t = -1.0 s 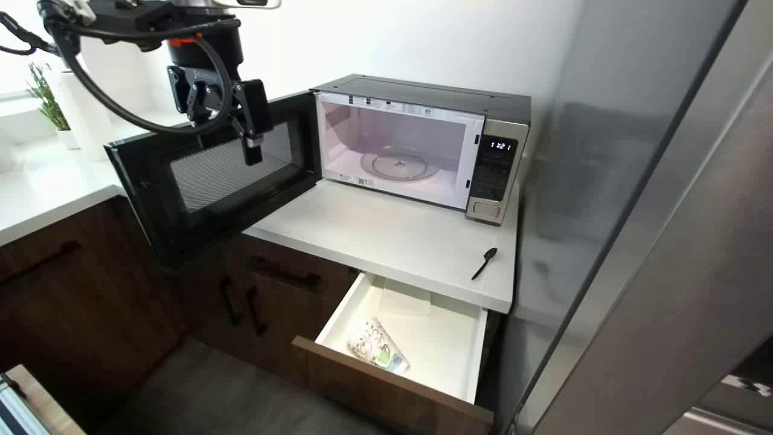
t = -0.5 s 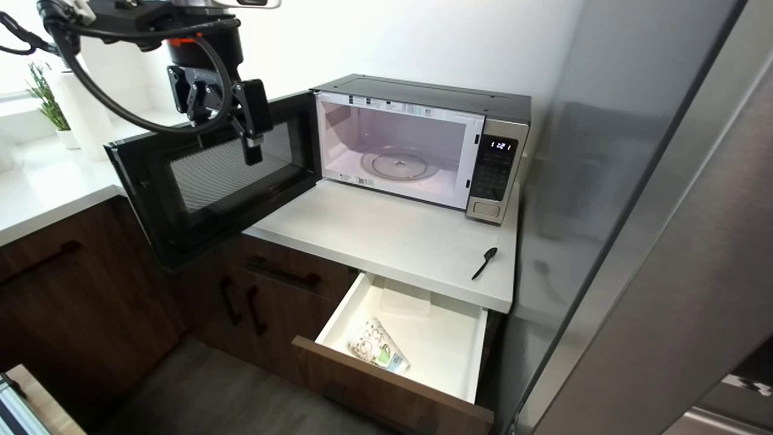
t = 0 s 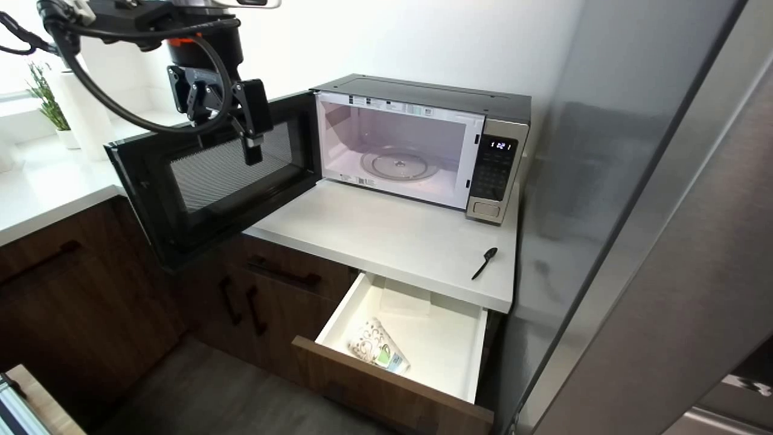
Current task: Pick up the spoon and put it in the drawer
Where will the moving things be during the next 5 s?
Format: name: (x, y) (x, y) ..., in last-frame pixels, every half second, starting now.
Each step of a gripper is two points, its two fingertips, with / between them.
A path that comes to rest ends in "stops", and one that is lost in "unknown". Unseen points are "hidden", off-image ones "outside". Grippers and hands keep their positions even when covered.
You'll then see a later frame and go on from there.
gripper: (256, 163)/(214, 149) (278, 163)/(237, 149) (357, 175)/(320, 160) (430, 185)/(391, 173) (478, 210)/(439, 195) (481, 214)/(443, 198) (497, 240)/(462, 221) (495, 269)/(463, 248) (487, 276)/(459, 257) (484, 274)/(468, 264) (477, 270)/(476, 269)

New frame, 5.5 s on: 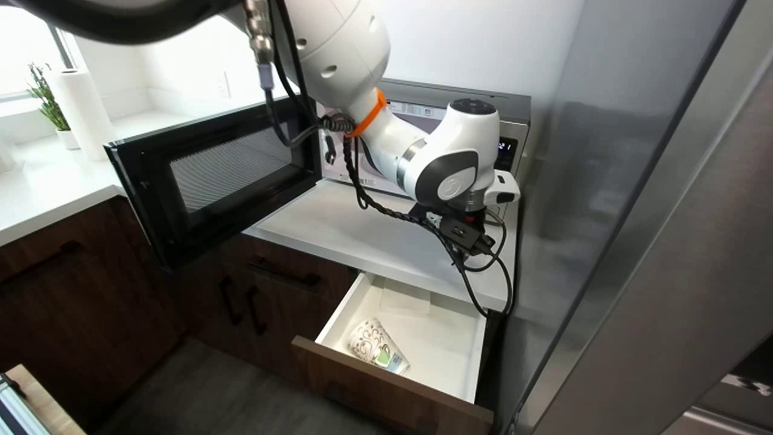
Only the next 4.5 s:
black plastic spoon: (466, 251) (450, 267) (433, 283) (418, 297) hidden hidden hidden (432, 348) stops
patterned paper cup: (378, 347) (378, 347) (378, 347) (378, 347) (377, 348) (380, 347) (385, 343) (391, 339) stops
gripper: (464, 260)/(462, 259) (464, 270)/(462, 268) (413, 298)/(413, 296) (405, 304)/(405, 302) (406, 343)/(405, 341) (420, 357)/(418, 356) (435, 348)/(424, 339) (430, 325)/(401, 303) (412, 276)/(378, 252) (384, 209)/(345, 200)

